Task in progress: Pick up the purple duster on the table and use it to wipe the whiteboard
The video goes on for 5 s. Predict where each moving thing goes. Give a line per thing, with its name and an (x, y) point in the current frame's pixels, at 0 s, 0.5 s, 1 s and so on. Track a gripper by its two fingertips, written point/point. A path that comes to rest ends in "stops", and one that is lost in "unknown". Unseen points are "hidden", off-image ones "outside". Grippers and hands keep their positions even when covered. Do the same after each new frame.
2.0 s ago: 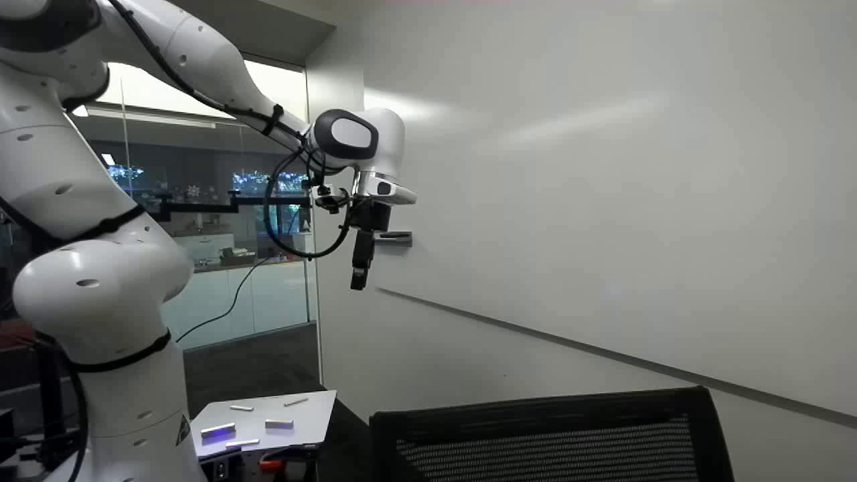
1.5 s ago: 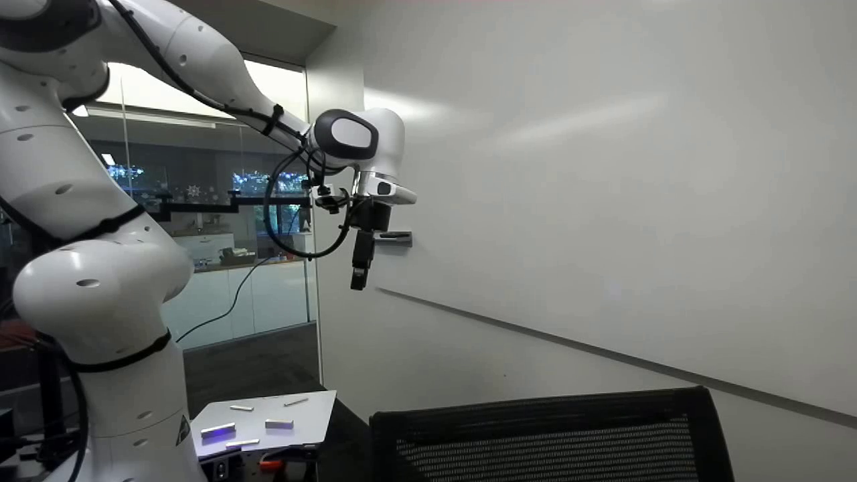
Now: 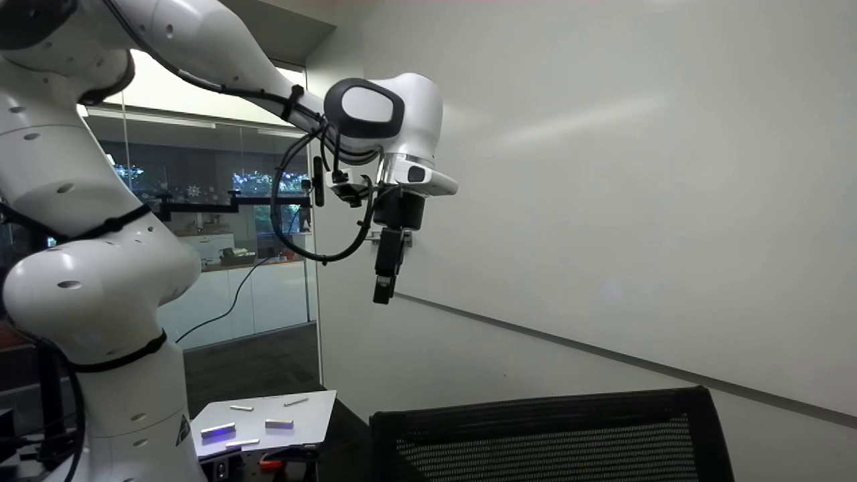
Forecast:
gripper: (384, 303)/(387, 297) (445, 286)/(434, 281) (476, 277)/(457, 275) (486, 306)/(472, 298) (531, 361)/(502, 337) (625, 397)/(541, 364) (655, 411)/(560, 376) (663, 448)/(562, 404) outside outside outside

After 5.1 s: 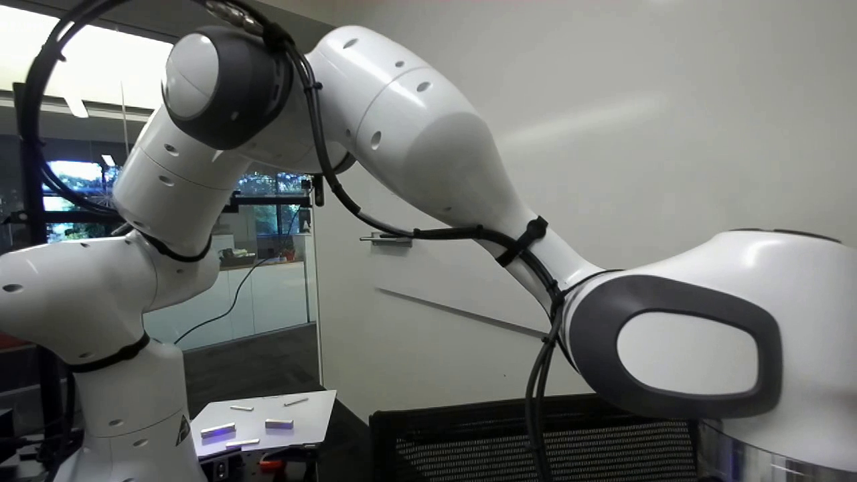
gripper: outside outside outside outside outside outside outside outside outside outside outside/(797, 373)

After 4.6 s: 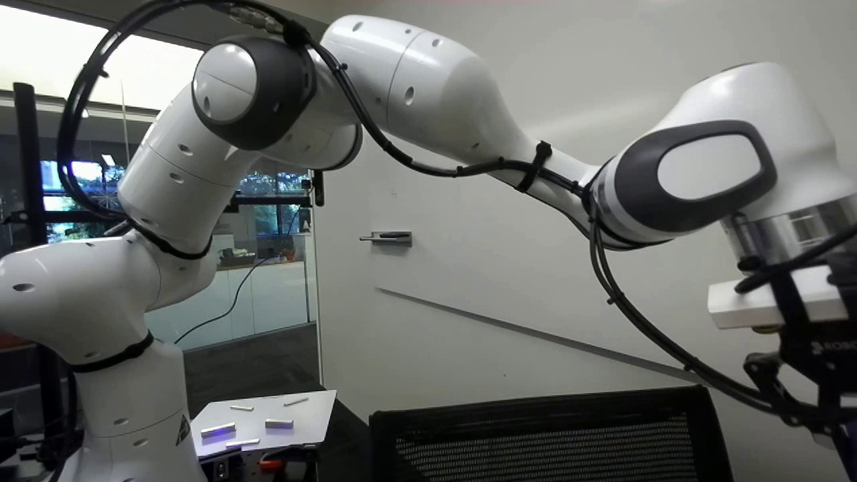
purple duster: hidden hidden hidden (667, 232) (628, 212) (593, 200) (570, 200) (558, 207) (557, 217) (558, 219) (530, 217)
gripper: outside (846, 341)/(779, 351) (753, 254)/(709, 270) (690, 228)/(657, 241) (648, 206)/(621, 216) (609, 194)/(585, 202) (587, 192)/(565, 197) (569, 202)/(549, 205) (570, 216)/(553, 216) (570, 217)/(554, 217) (563, 215)/(546, 216)

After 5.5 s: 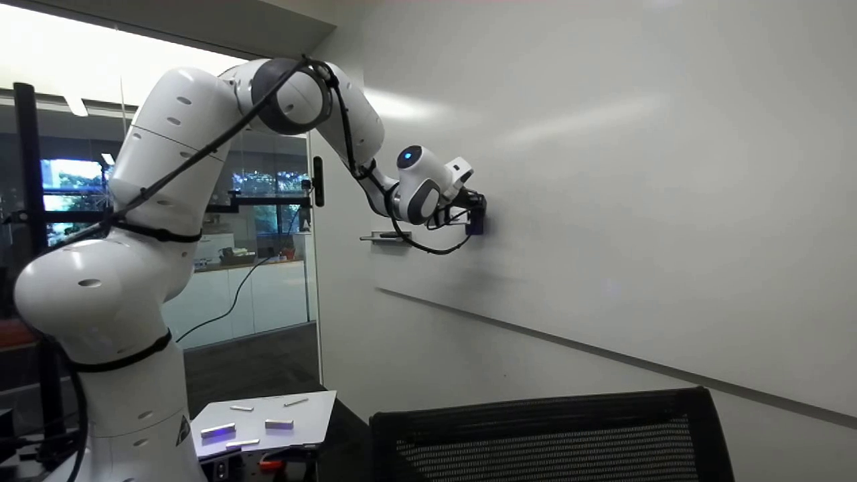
purple duster: (475, 216) (493, 214) (522, 213) (561, 211) (605, 209) (651, 206) (615, 205) (556, 206) (518, 212) (526, 203) (549, 188)
gripper: (484, 212)/(469, 213) (497, 211)/(482, 213) (533, 209)/(518, 212) (548, 210)/(533, 212) (625, 205)/(607, 208) (669, 202)/(649, 207) (628, 199)/(608, 207) (563, 200)/(546, 208) (523, 206)/(507, 214) (521, 203)/(506, 211) (553, 183)/(536, 193)

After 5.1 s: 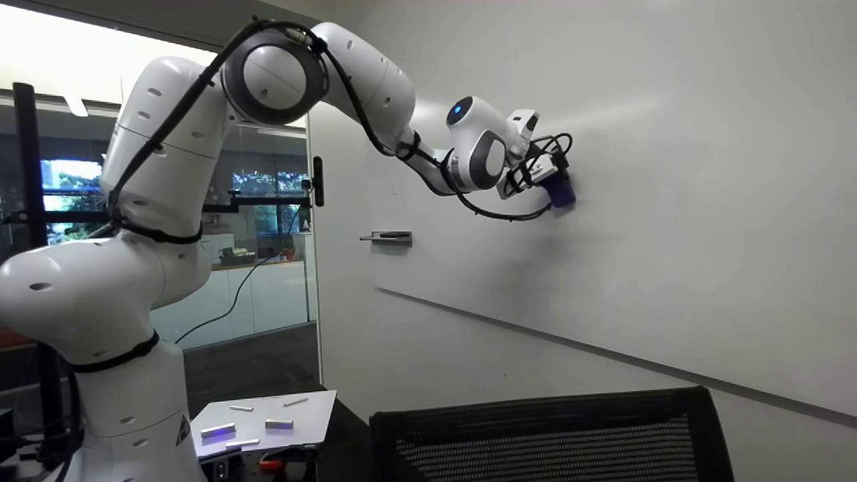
purple duster: (556, 183) (615, 193) (675, 204) (783, 253) hidden hidden hidden hidden hidden hidden hidden
gripper: (566, 175)/(548, 185) (636, 149)/(614, 162) (699, 174)/(673, 187) (803, 234)/(763, 247) outside outside outside outside outside outside outside

